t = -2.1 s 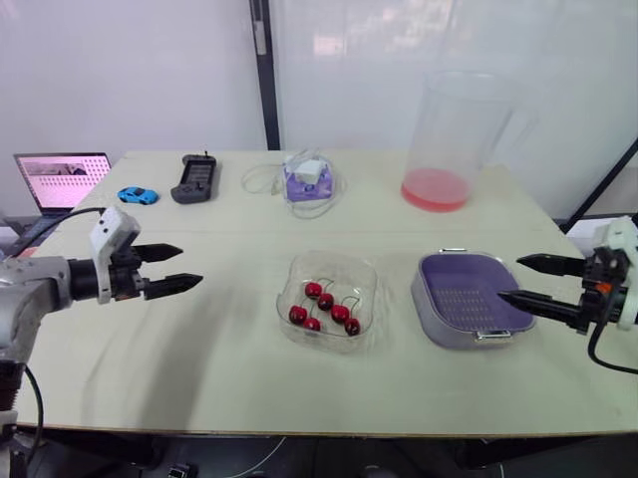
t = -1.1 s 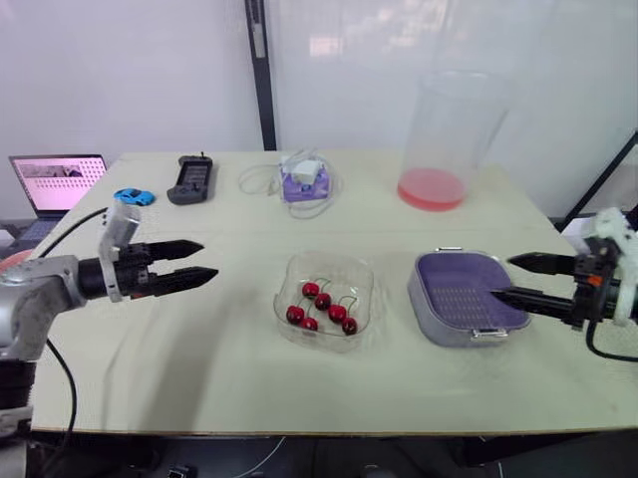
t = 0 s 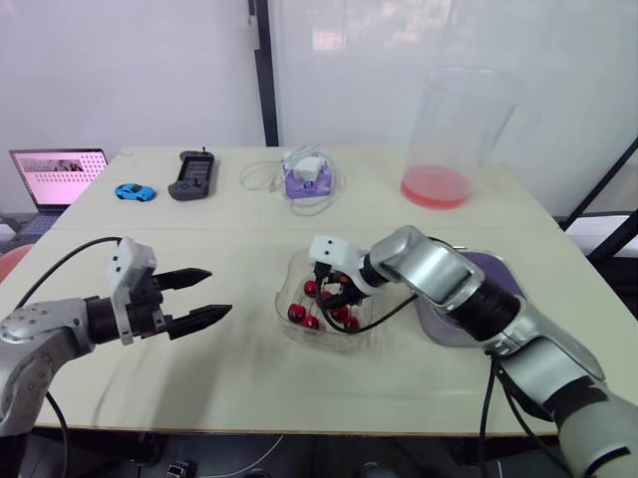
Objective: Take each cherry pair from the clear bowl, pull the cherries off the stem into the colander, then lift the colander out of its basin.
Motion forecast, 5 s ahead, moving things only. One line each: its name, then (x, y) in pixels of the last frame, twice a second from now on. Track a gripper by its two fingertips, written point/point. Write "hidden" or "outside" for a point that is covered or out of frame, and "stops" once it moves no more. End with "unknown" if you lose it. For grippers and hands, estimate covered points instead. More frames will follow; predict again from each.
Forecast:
red cherry: (325, 301) (326, 289) (328, 278) (325, 269) (323, 261) (319, 264) (320, 270) (329, 267) (338, 261) (341, 262) (349, 272)
red cherry: (313, 290) (313, 281) (313, 273) (308, 269) (303, 266) (299, 272) (300, 276) (307, 273) (316, 271) stops
green forked cherry stem: (325, 283) (324, 271) (323, 259) (313, 253) (304, 247) (301, 251) (301, 256) (306, 257) (313, 256) stops
left gripper: (212, 274)/(232, 307) (213, 264)/(234, 296) (213, 255)/(235, 285) (250, 241)/(270, 269) (286, 228)/(304, 253) (304, 234)/(316, 253) (313, 246)/(318, 253) (320, 246)/(322, 250) (328, 242)/(330, 246) stops
right gripper: (318, 284)/(322, 305) (324, 278)/(324, 295) (330, 272)/(327, 285) (324, 263)/(323, 274) (317, 254)/(320, 263) (315, 257)/(315, 264) (313, 258)/(322, 274) (329, 244)/(333, 278) (338, 246)/(332, 283) (336, 255)/(329, 281) (346, 263)/(339, 283)

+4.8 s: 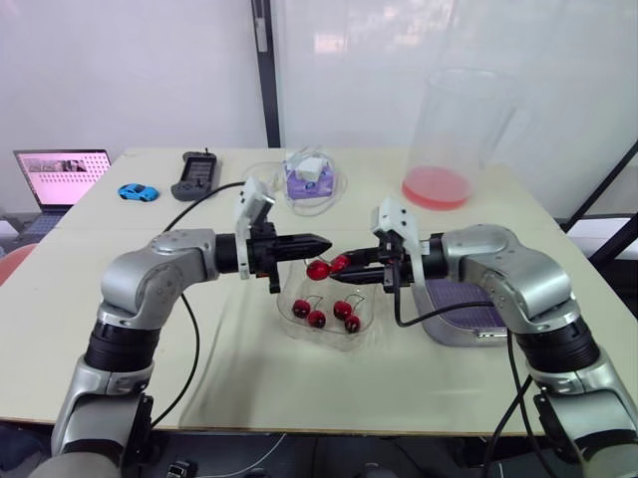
red cherry: (340, 265) (363, 282) (472, 243) (478, 265) (484, 286) hidden hidden hidden (482, 291) stops
red cherry: (318, 270) (316, 266) (314, 262) (318, 259) (321, 257) (323, 256) (324, 257) (324, 257) (349, 263) (396, 250) (427, 275)
green forked cherry stem: (315, 255) (314, 251) (313, 249) (316, 246) (320, 243) (321, 242) (322, 243) (323, 244) (328, 246) (325, 242) (314, 244)
left gripper: (330, 242)/(332, 245) (325, 237)/(327, 241) (324, 234)/(326, 237) (327, 231)/(329, 234) (330, 227)/(332, 230) (332, 226)/(334, 229) (333, 227)/(335, 230) (335, 227)/(337, 230) (337, 231)/(339, 234) (333, 226)/(335, 229) (321, 228)/(323, 231)
right gripper: (337, 257)/(330, 276) (360, 273)/(352, 293) (469, 234)/(459, 252) (422, 236)/(411, 262) (376, 238)/(364, 272) (348, 241)/(337, 273) (334, 244)/(325, 267) (319, 247)/(312, 262) (344, 254)/(338, 268) (391, 242)/(385, 256) (430, 230)/(424, 255)

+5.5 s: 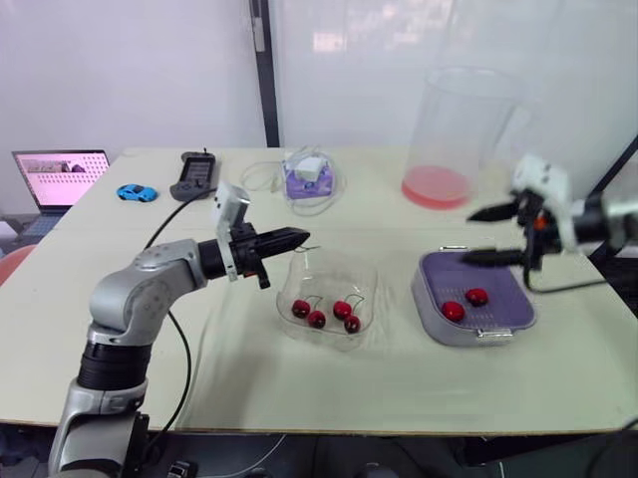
red cherry: (477, 297) (477, 298) (471, 296) (464, 293) (459, 291) hidden hidden hidden hidden hidden hidden
red cherry: (453, 312) (455, 313) (450, 312) (444, 308) (440, 305) hidden hidden hidden hidden hidden hidden
red cherry: (316, 320) (316, 320) (316, 320) (316, 320) (316, 320) (314, 320) (314, 315) (317, 305) (322, 290) (330, 269) (338, 247)
red cherry: (300, 309) (300, 309) (300, 309) (300, 309) (300, 309) (298, 309) (297, 307) (297, 303) (300, 293) (306, 272) (313, 252)
green forked cherry stem: (302, 248) (217, 273) (176, 330) (173, 330) (170, 330) (170, 330) (170, 330) (170, 330) (171, 329) (174, 328) (176, 327)
green forked cherry stem: (314, 302) (314, 302) (314, 302) (314, 302) (314, 302) (312, 302) (310, 298) (306, 288) (306, 274) (312, 251) (317, 229)
left gripper: (308, 232)/(310, 235) (220, 259)/(222, 262) (179, 322)/(184, 328) (207, 281)/(220, 304) (230, 251)/(249, 288) (235, 261)/(254, 298) (237, 265)/(256, 302) (235, 261)/(254, 296) (248, 251)/(265, 283) (285, 235)/(298, 261) (322, 219)/(331, 239)
right gripper: (466, 219)/(460, 259) (348, 185)/(352, 229) (347, 187)/(351, 230) (357, 201)/(357, 244) (359, 222)/(357, 264) (331, 275)/(333, 302) (316, 303)/(320, 322) (320, 295)/(321, 312) (324, 282)/(325, 297) (330, 259)/(333, 274) (335, 236)/(341, 251)

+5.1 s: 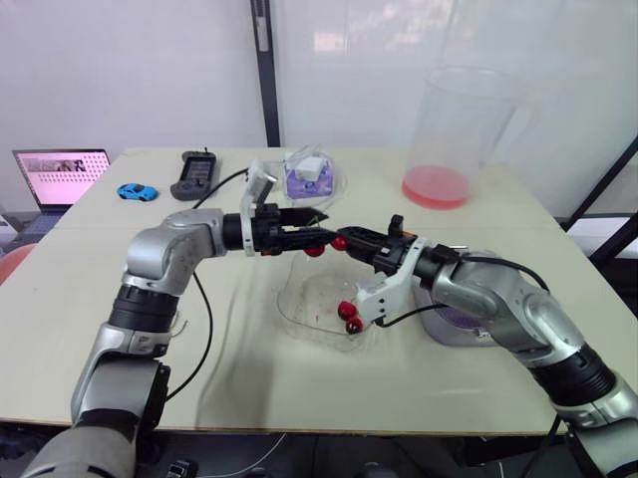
red cherry: hidden hidden hidden (463, 294) (466, 296) (469, 297) (471, 297) (472, 298) (473, 299) stops
red cherry: hidden hidden hidden (445, 294) (448, 297) (451, 299) (454, 301) (455, 302) (456, 303) (457, 305) (458, 309)
red cherry: (340, 243) (340, 244) (341, 246) (346, 247) (353, 249) (351, 248) (350, 247) (390, 248) (426, 256) (443, 269) (454, 276)
red cherry: (314, 248) (316, 251) (317, 253) (322, 253) (326, 255) (324, 255) (324, 254) (321, 249) (323, 245) (331, 241) (337, 240)
green forked cherry stem: (318, 224) (318, 229) (318, 233) (322, 234) (326, 236) (324, 235) (324, 234) (323, 231) (327, 227) (335, 224) (341, 222)
left gripper: (329, 216)/(338, 235) (332, 221)/(338, 230) (333, 222)/(336, 226) (338, 222)/(340, 225) (343, 223)/(345, 226) (341, 222)/(343, 225) (341, 220)/(343, 223) (336, 215)/(338, 218) (337, 211)/(339, 214) (344, 207)/(346, 210) (351, 206)/(353, 209)
right gripper: (336, 231)/(343, 246) (338, 234)/(344, 249) (346, 226)/(349, 256) (355, 218)/(349, 263) (349, 228)/(339, 263) (345, 235)/(337, 260) (344, 238)/(336, 258) (384, 239)/(374, 258) (405, 232)/(395, 258) (396, 220)/(387, 259) (367, 218)/(358, 261)

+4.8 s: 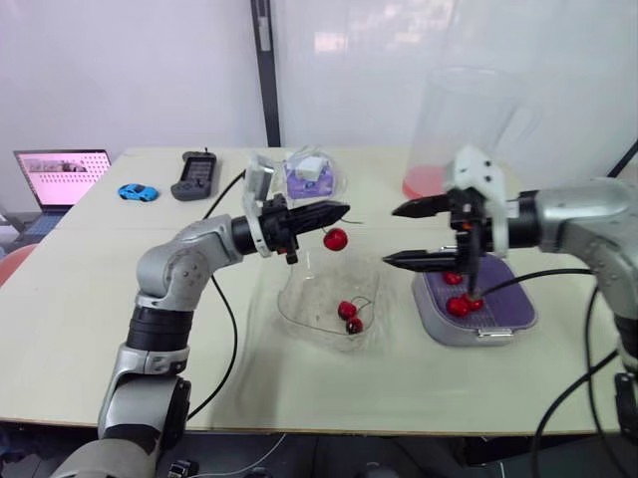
red cherry: (474, 301) (474, 306) (476, 310) (477, 315) (481, 319) (481, 320) (483, 321) (485, 323) stops
red cherry: (458, 307) (460, 312) (460, 316) (462, 318) stops
red cherry: (453, 276) (456, 276) (459, 277) (462, 283) (468, 288) (472, 292) (475, 294) (478, 298) (480, 302) (477, 306) (481, 310)
red cherry: (335, 239) (341, 241) (342, 242) (344, 238) (342, 238) (343, 238) (343, 237) (402, 246) (460, 266) (460, 280) (475, 280)
green forked cherry stem: (339, 222) (344, 222) (347, 224) (348, 221) (347, 220) (348, 220) (349, 220) (339, 221) (327, 222) (298, 227) (225, 279)
left gripper: (348, 205)/(350, 208) (355, 206)/(357, 209) (360, 209)/(362, 212) (357, 202)/(359, 205) (357, 201)/(359, 204) (357, 201)/(359, 204) (358, 200)/(360, 203) (347, 201)/(349, 204) (334, 203)/(336, 206) (305, 209)/(307, 212) (232, 261)/(234, 264)
right gripper: (391, 213)/(382, 259) (332, 225)/(322, 263) (336, 230)/(327, 252) (353, 260)/(347, 275) (347, 230)/(335, 258) (340, 226)/(330, 249) (339, 228)/(330, 244) (397, 237)/(388, 252) (456, 252)/(446, 271) (427, 236)/(425, 271) (371, 227)/(379, 273)

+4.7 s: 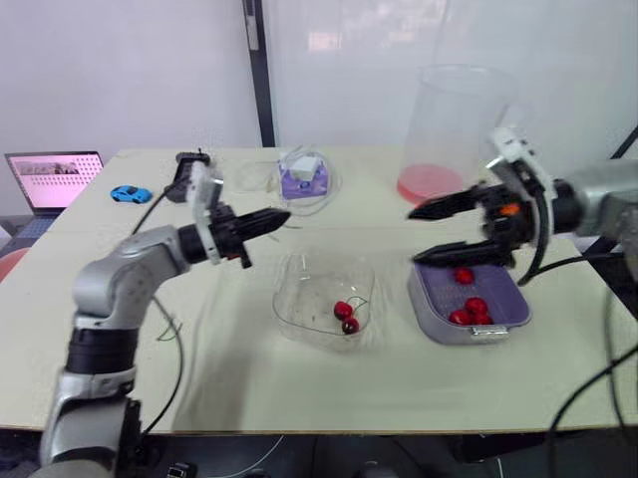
red cherry: (481, 323) (490, 327) (483, 324) (477, 321) (476, 320) hidden hidden hidden (464, 319) hidden hidden
red cherry: (460, 319) (469, 322) (462, 319) (456, 316) (455, 316) hidden hidden hidden (449, 312) hidden hidden
red cherry: (464, 275) (482, 284) (480, 285) (480, 286) (480, 288) hidden hidden hidden hidden hidden hidden
red cherry: (347, 311) (347, 311) (347, 311) (347, 311) (347, 311) (340, 308) (329, 304) (320, 309) (315, 309) stops
red cherry: (354, 326) (354, 326) (354, 326) (354, 326) (354, 326) (354, 322) (355, 316) (319, 320) (304, 322) stops
green forked cherry stem: (282, 229) (186, 312) (177, 317) stops
green forked cherry stem: (362, 304) (362, 304) (362, 304) (362, 304) (362, 304) hidden hidden (328, 320) stops
left gripper: (289, 211)/(291, 214) (194, 294)/(196, 298) (161, 303)/(194, 311) (175, 232)/(198, 265) (239, 258)/(254, 299) (242, 257)/(257, 297) (242, 255)/(257, 295) (242, 255)/(258, 294) (242, 253)/(258, 292) stops
right gripper: (407, 216)/(412, 259) (347, 235)/(357, 282) (344, 227)/(351, 272) (353, 241)/(358, 286) (337, 255)/(333, 296) (333, 285)/(334, 313) (334, 301)/(342, 318) (317, 301)/(333, 310) (315, 290)/(325, 306) (323, 290)/(323, 312) (325, 298)/(335, 316)

